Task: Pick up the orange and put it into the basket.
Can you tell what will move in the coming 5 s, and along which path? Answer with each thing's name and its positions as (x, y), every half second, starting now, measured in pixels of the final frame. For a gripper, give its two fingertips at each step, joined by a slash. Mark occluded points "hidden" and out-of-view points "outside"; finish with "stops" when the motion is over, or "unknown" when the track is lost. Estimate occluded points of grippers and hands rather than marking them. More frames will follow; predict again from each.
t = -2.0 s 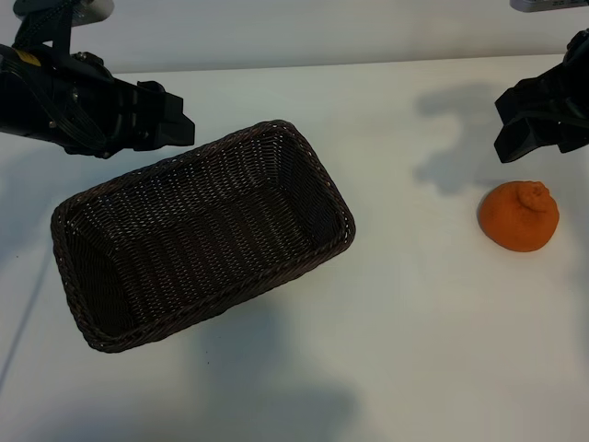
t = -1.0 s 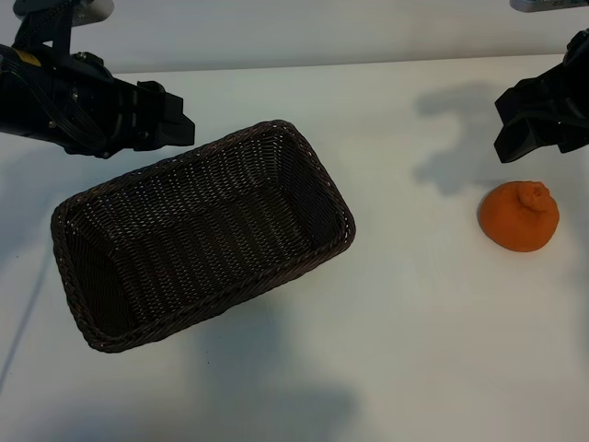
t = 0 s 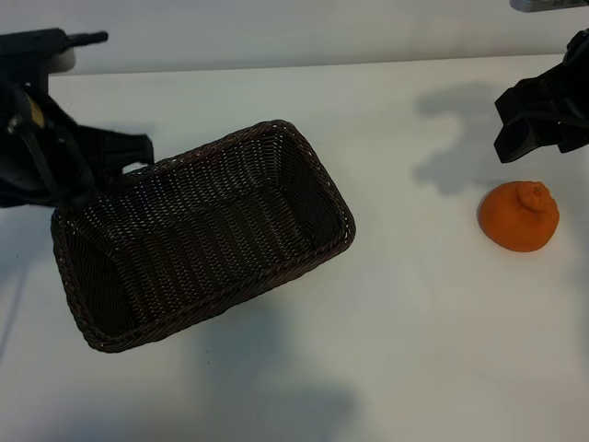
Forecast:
dark brown wicker basket: (202, 236) (202, 236) (202, 236) (202, 236) (202, 236) (202, 236) (202, 236) (203, 236) (221, 243) (227, 246) (234, 272)
robot's left gripper: (62, 193)/(119, 186) (33, 209)/(95, 203) (16, 255)/(78, 246) (1, 287)/(57, 267) (22, 271)/(72, 249) (55, 279)/(101, 257) (75, 286)/(119, 265) (98, 291)/(140, 270) (109, 287)/(139, 272) (113, 280)/(141, 266) (123, 257)/(149, 243)

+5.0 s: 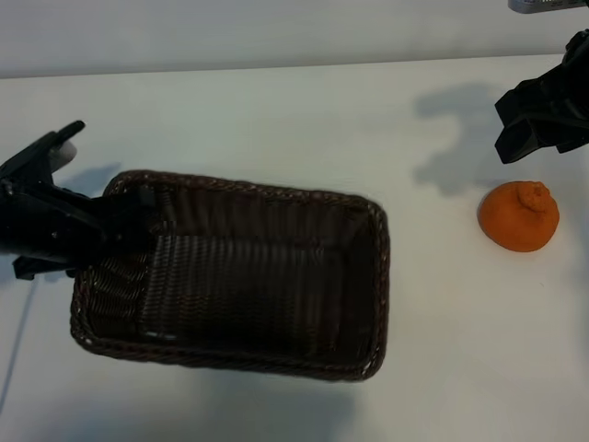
dark brown wicker basket: (235, 274) (247, 214) (270, 204) (293, 194) (305, 190) (306, 192) (307, 194) (309, 198) (312, 204) (315, 208) (315, 208)
robot's left gripper: (125, 255)/(149, 241) (137, 206)/(156, 191) (149, 162)/(167, 146) (208, 173)/(227, 159) (209, 185)/(228, 171) (206, 187)/(225, 172) (209, 193)/(228, 179) (212, 200)/(230, 186) (206, 200)/(241, 174) (167, 190)/(208, 168) (135, 174)/(178, 157)

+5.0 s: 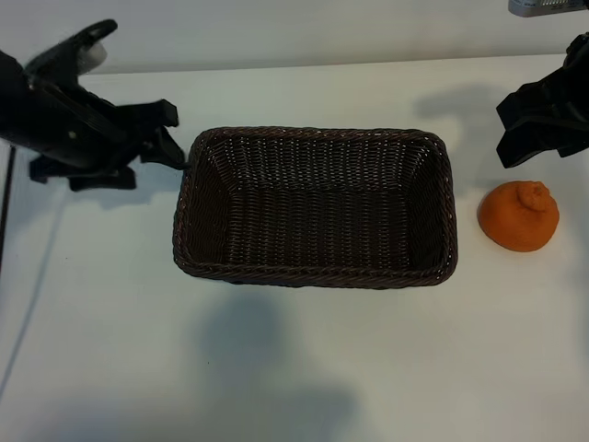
robot's left gripper: (141, 177)/(183, 159) (46, 125)/(99, 120) outside/(20, 107) outside outside outside outside outside outside stops
robot's right gripper: (508, 156)/(555, 148) (508, 156)/(555, 147) (508, 155)/(555, 147) (508, 154)/(555, 146) (508, 154)/(555, 146) (508, 155)/(555, 146) (508, 155)/(555, 146) (508, 154)/(555, 146) (508, 153)/(554, 144) (536, 145)/(587, 136) (512, 162)/(559, 157)

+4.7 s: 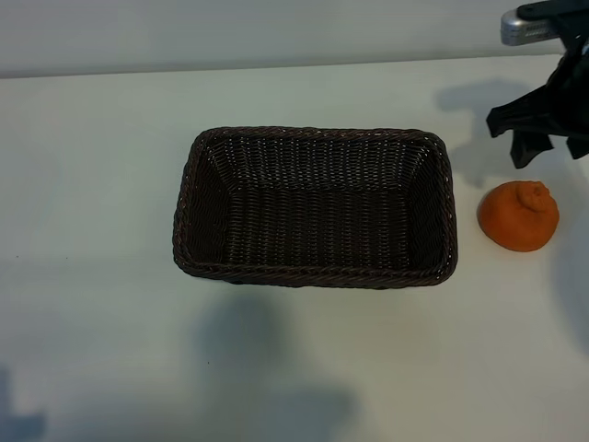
orange: (518, 215) (518, 215) (518, 215) (518, 215) (518, 215) (518, 215) (519, 215) (520, 215) (526, 202) (541, 174) (514, 168)
robot's right gripper: (521, 159)/(569, 151) (509, 171)/(555, 168) (507, 191)/(552, 187) (506, 191)/(551, 187) (514, 191)/(559, 188) (510, 192)/(554, 188) (508, 209)/(551, 205) (527, 209)/(536, 208) (531, 205)/(538, 204) (553, 152)/(560, 151) (540, 151)/(547, 150)

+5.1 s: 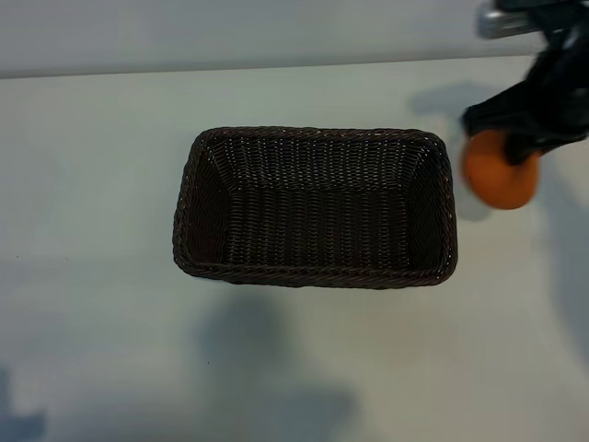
orange: (501, 168) (383, 191) (361, 208) (353, 224) (352, 230) stops
robot's right gripper: (511, 157)/(518, 155) (392, 184)/(398, 182) (360, 186)/(366, 184) (355, 221)/(360, 219) (347, 224)/(363, 217) (330, 229)/(373, 211) (341, 191)/(386, 173) (424, 113)/(476, 98) (561, 80)/outside outside outside

